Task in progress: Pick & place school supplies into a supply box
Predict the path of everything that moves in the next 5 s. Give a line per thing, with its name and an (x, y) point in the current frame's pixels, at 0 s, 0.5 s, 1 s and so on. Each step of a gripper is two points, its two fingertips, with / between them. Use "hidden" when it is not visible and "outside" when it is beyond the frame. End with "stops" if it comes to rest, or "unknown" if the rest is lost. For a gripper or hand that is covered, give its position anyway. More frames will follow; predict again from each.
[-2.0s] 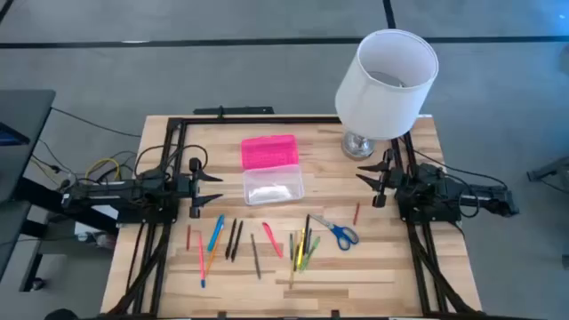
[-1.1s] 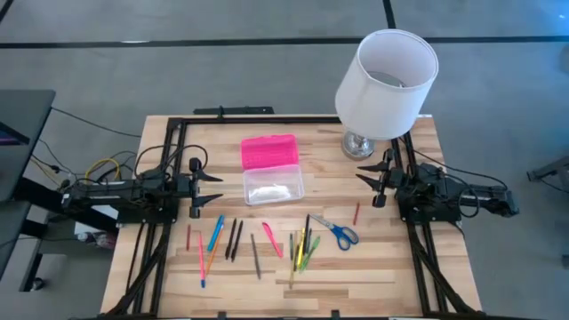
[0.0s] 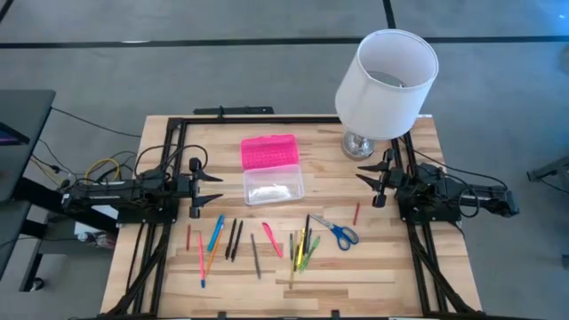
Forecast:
robot's left gripper: (223, 181)/(223, 194) (223, 182)/(223, 194) (223, 183)/(223, 194) (222, 193)/(219, 205) (223, 181)/(221, 193) (215, 185)/(212, 200) (202, 169)/(203, 185) (240, 170)/(239, 185) (237, 188)/(235, 202) (229, 225)/(228, 239) (211, 226)/(214, 238)
robot's right gripper: (356, 174)/(357, 168) (356, 174)/(357, 168) (356, 178)/(357, 173) (355, 182)/(355, 177) (358, 180)/(358, 174) (362, 179)/(362, 172) (345, 166)/(346, 158) (326, 180)/(327, 173) (330, 190)/(331, 183) (320, 205)/(320, 199) (312, 209)/(314, 203)

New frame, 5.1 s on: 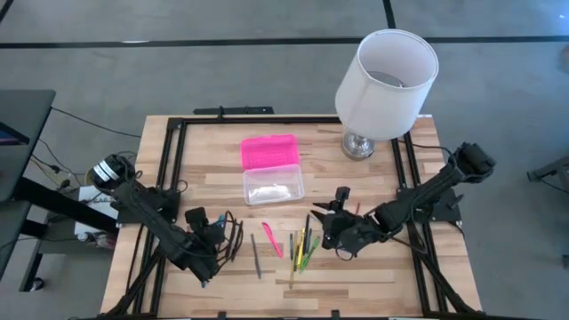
blue pen: (215, 232) (215, 232) (215, 232) (215, 232) (215, 231) (213, 230) (212, 229) (213, 229) (215, 229) (221, 221) (235, 207)
pink pencil with blue eraser: (201, 260) (201, 260) (201, 260) (196, 260) (189, 260) (184, 260) stops
robot's left gripper: (210, 226)/(214, 238) (212, 223)/(216, 234) (208, 225)/(213, 235) (210, 225)/(216, 235) (212, 228)/(217, 238) (206, 220)/(211, 231) (210, 223)/(215, 233) (207, 225)/(208, 233) (210, 223)/(211, 226) (219, 214)/(220, 218) (233, 200)/(234, 204)

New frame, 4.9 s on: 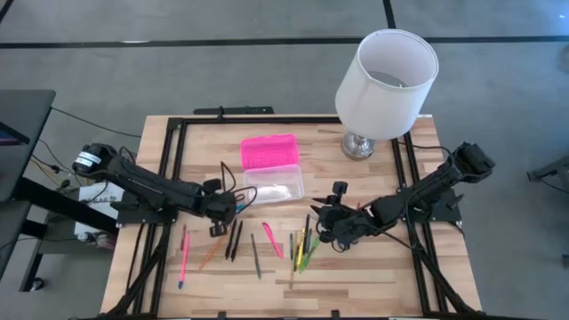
blue pen: (229, 214) (255, 179) (263, 178) (267, 184) stops
robot's left gripper: (228, 206)/(229, 209) (259, 174)/(260, 178) (266, 175)/(267, 178) (267, 173)/(268, 183) (258, 198)/(258, 209) (243, 213)/(243, 226) (234, 217)/(235, 230) stops
robot's right gripper: (311, 205)/(313, 199) (312, 205)/(313, 199) (313, 199)/(315, 193) (318, 206)/(319, 200) (341, 232)/(343, 227) (343, 236)/(346, 230) (345, 239)/(348, 233) (346, 241)/(349, 235) (347, 239)/(349, 236) (346, 237)/(348, 234) (342, 226)/(344, 223)

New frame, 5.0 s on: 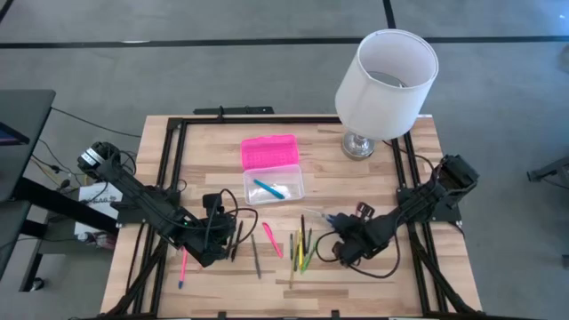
blue-handled scissors: (333, 221) (300, 191) (283, 180) (279, 181) stops
robot's left gripper: (234, 216)/(235, 229) (233, 212)/(234, 224) (231, 207)/(232, 220) (230, 205)/(232, 217) (229, 205)/(231, 217) (214, 219)/(217, 231) (185, 230)/(191, 239) (177, 227)/(185, 235) (177, 232)/(186, 239) stops
robot's right gripper: (342, 226)/(344, 223) (305, 194)/(307, 190) (293, 182)/(294, 178) (290, 183)/(292, 178) (288, 183)/(291, 175) (292, 193)/(294, 186) (306, 202)/(308, 194) (310, 206)/(312, 199) stops

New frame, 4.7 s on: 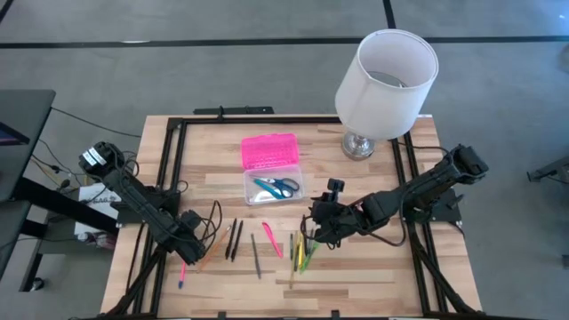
robot's left gripper: (179, 234)/(187, 241) (182, 238)/(190, 245) (186, 237)/(193, 245) (194, 236)/(200, 245) (202, 233)/(206, 243) (210, 228)/(213, 238) (208, 225)/(211, 232) (205, 227)/(207, 234) (201, 228)/(204, 235) stops

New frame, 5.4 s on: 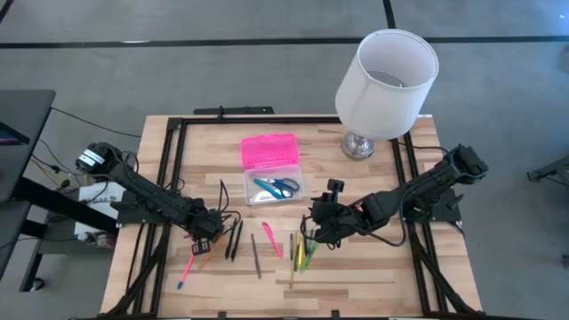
red crayon: (195, 232) hidden hidden hidden hidden hidden (267, 175) stops
robot's left gripper: (204, 228)/(204, 229) (220, 217)/(220, 218) (253, 184)/(254, 186) (265, 175)/(265, 177) (271, 171)/(271, 176) (268, 181)/(267, 192) (252, 202)/(252, 213) (250, 210)/(249, 221) (250, 210)/(249, 221) (249, 211)/(249, 222) (241, 210)/(241, 221)
robot's right gripper: (310, 207)/(312, 199) (310, 207)/(312, 199) (310, 207)/(312, 199) (311, 205)/(313, 197) (313, 205)/(315, 197) (331, 211)/(335, 204) (352, 211)/(358, 207) (356, 213)/(363, 211) (355, 215)/(361, 212) (357, 217)/(359, 215) (355, 216)/(356, 216)

